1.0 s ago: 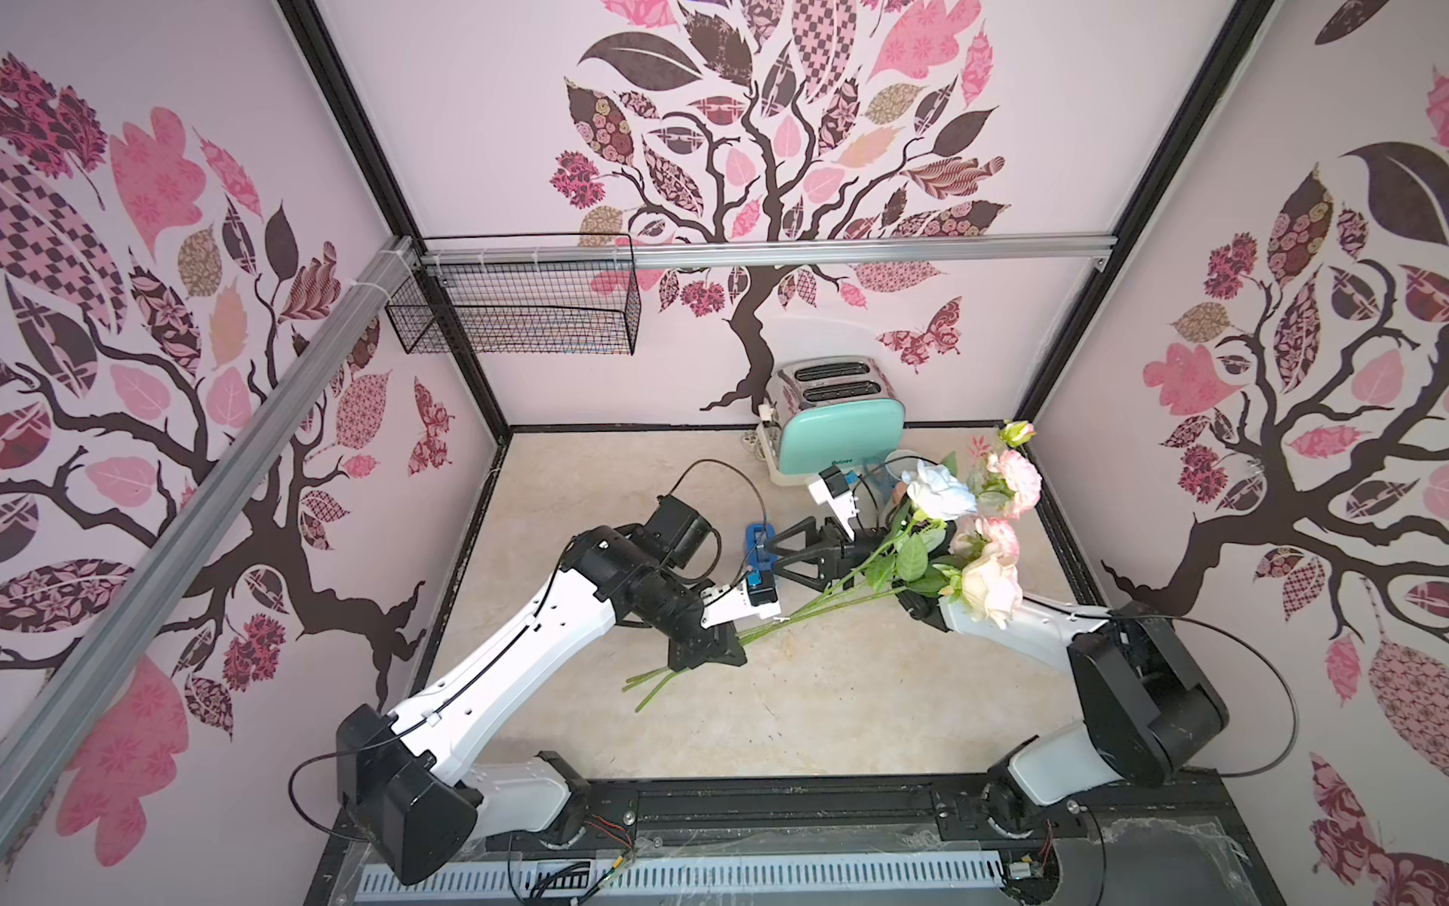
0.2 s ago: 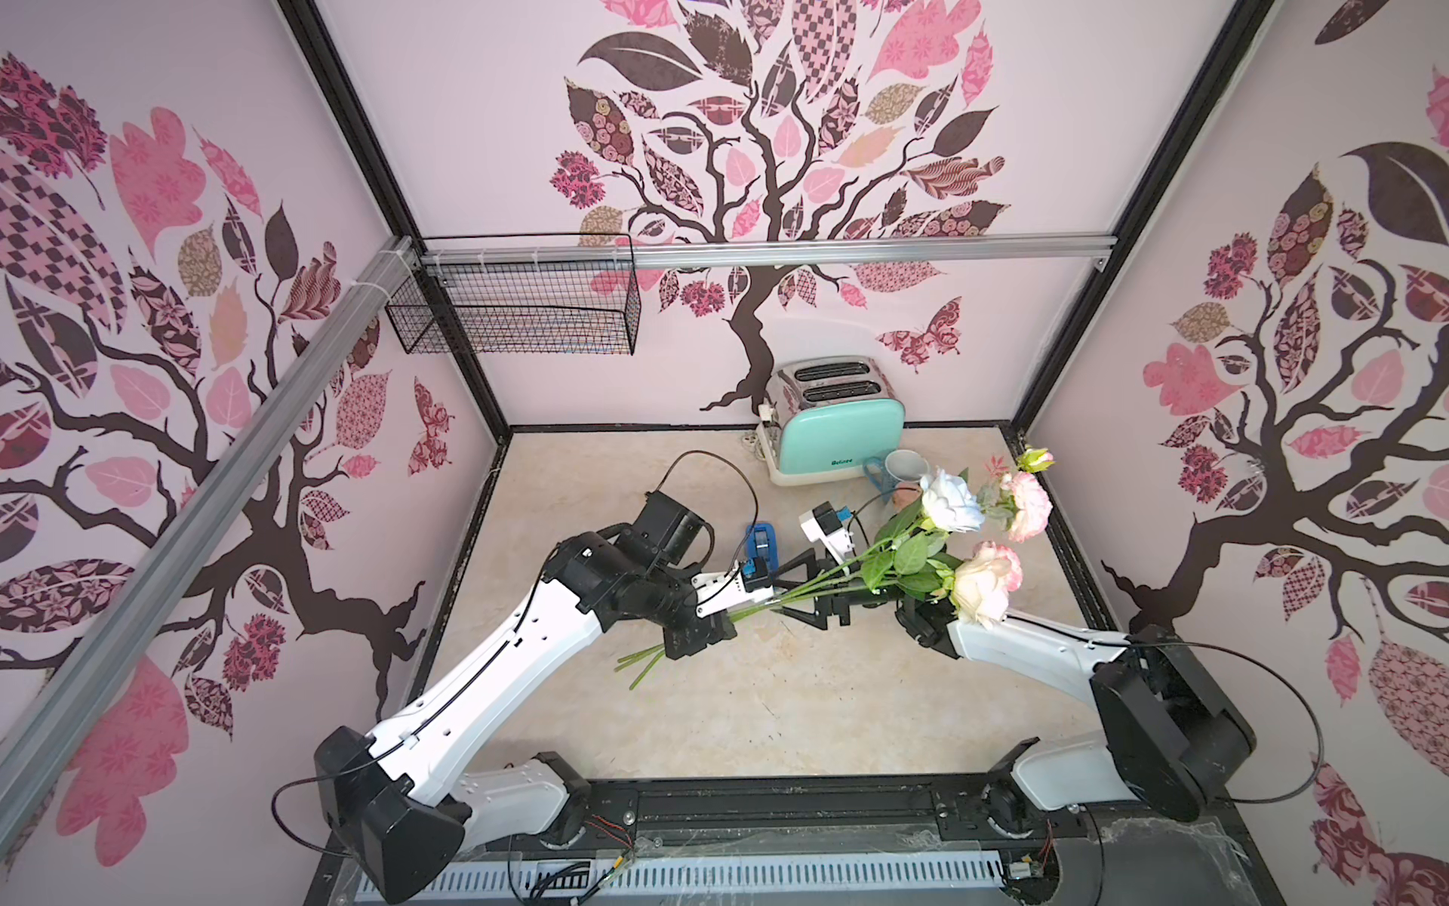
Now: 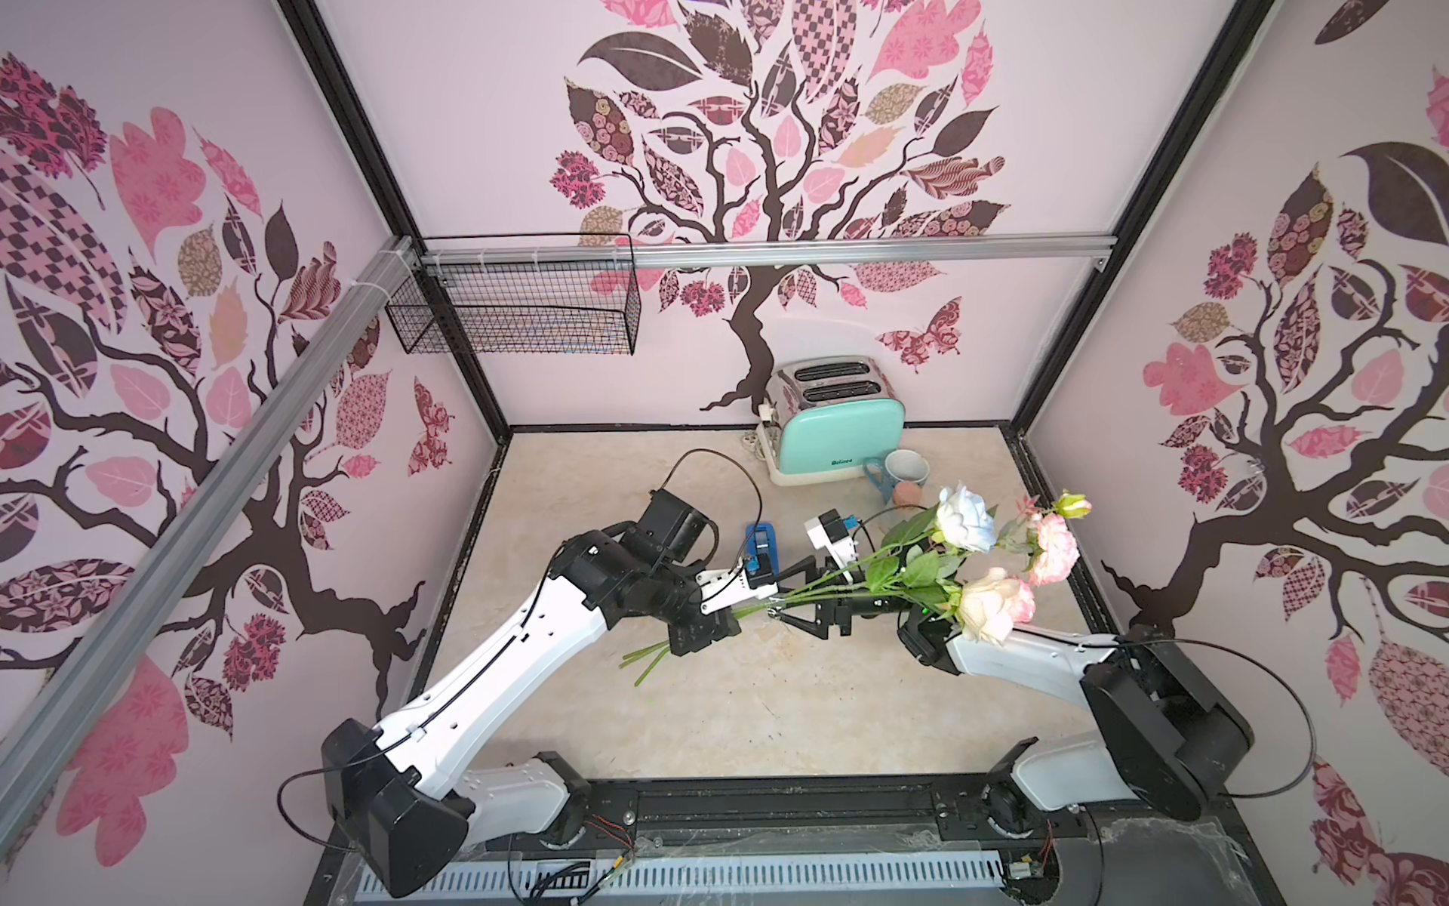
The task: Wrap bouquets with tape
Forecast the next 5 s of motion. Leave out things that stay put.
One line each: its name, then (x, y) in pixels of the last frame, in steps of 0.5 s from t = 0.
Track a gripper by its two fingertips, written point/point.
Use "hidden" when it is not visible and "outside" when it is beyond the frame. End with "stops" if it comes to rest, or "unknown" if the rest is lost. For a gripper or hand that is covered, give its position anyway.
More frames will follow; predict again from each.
artificial flower bouquet: (906, 575) (910, 584) (908, 583) (904, 581) (883, 560) (865, 538) (867, 537) (852, 532) (876, 458) (893, 443) (897, 438)
robot's left gripper: (734, 626)/(735, 629) (739, 626)/(740, 629) (743, 634)/(744, 637) (740, 623)/(741, 626) (729, 623)/(730, 626) (715, 618)/(716, 622) (708, 613)/(710, 617) (699, 615)/(700, 618) (729, 586)/(730, 590) (757, 590)/(759, 593) (766, 584)/(767, 587)
robot's right gripper: (769, 610)/(764, 587) (773, 611)/(761, 591) (778, 621)/(761, 600) (769, 610)/(756, 596) (788, 555)/(783, 550) (800, 501)/(836, 500) (884, 476)/(926, 489) (940, 417)/(984, 439) (911, 491)/(938, 502) (821, 540)/(821, 525) (796, 552)/(790, 530)

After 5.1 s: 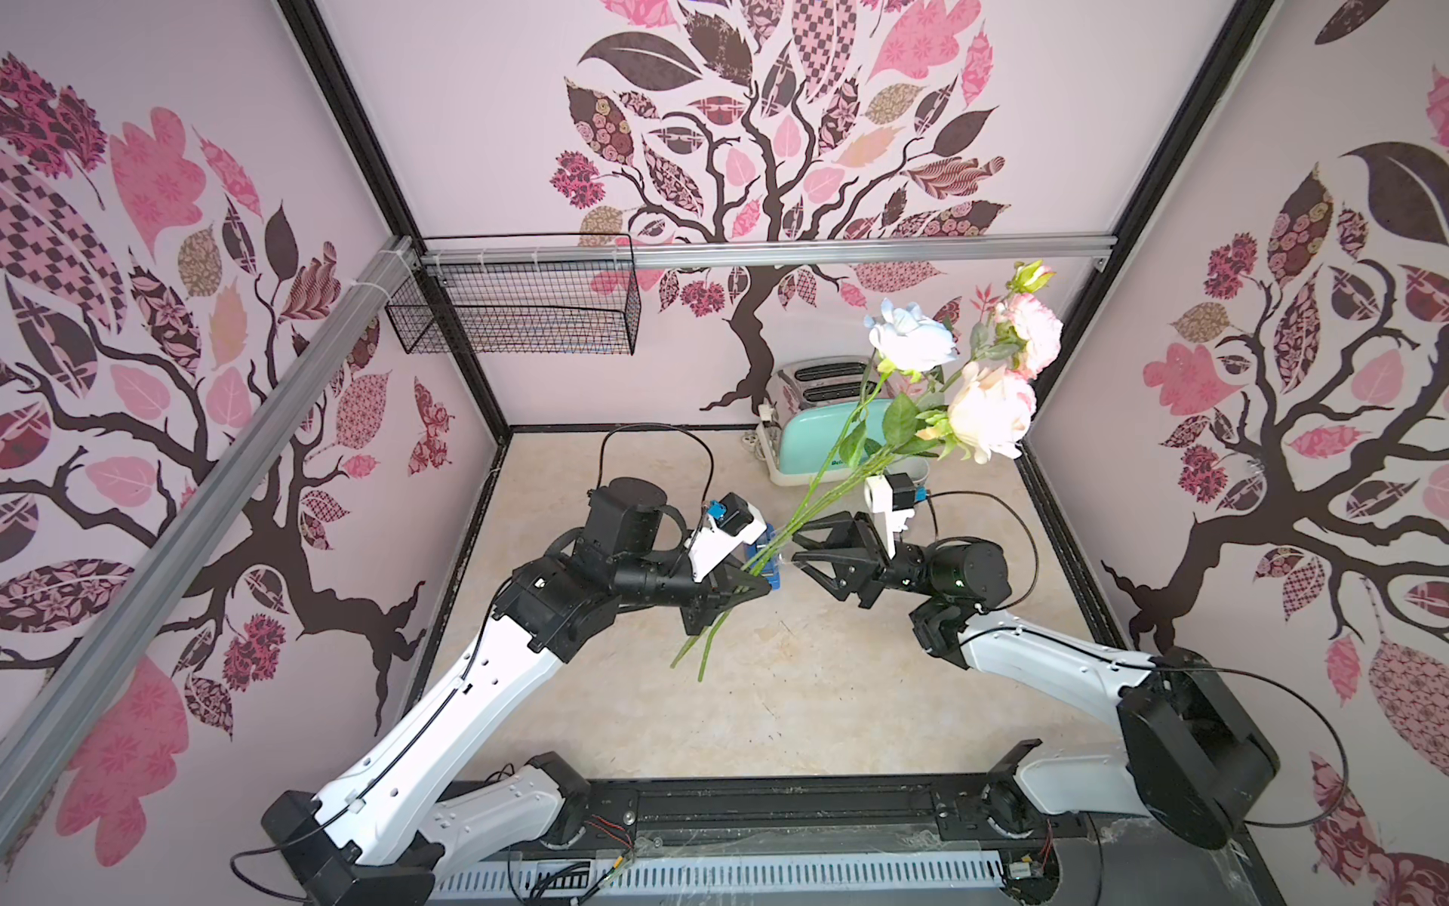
artificial flower bouquet: (897, 437) (893, 437) (867, 423) (862, 424) (854, 422) (789, 414) (686, 479) (645, 523) (623, 525) stops
robot's left gripper: (767, 583)/(768, 587) (766, 581)/(768, 585) (758, 579)/(760, 582) (740, 561)/(743, 564) (738, 550)/(741, 552) (722, 544)/(724, 546) (660, 567)/(663, 567) (647, 608)/(650, 608) (621, 611)/(673, 603) (531, 506)/(593, 491) (525, 554)/(581, 540)
robot's right gripper: (795, 556)/(788, 531) (784, 562)/(773, 527) (752, 542)/(752, 516) (733, 523)/(749, 511) (740, 504)/(742, 504) (734, 499)/(771, 495) (780, 556)/(822, 538) (836, 578)/(890, 557) (844, 576)/(902, 555) (949, 513)/(1008, 524) (927, 559)/(982, 564)

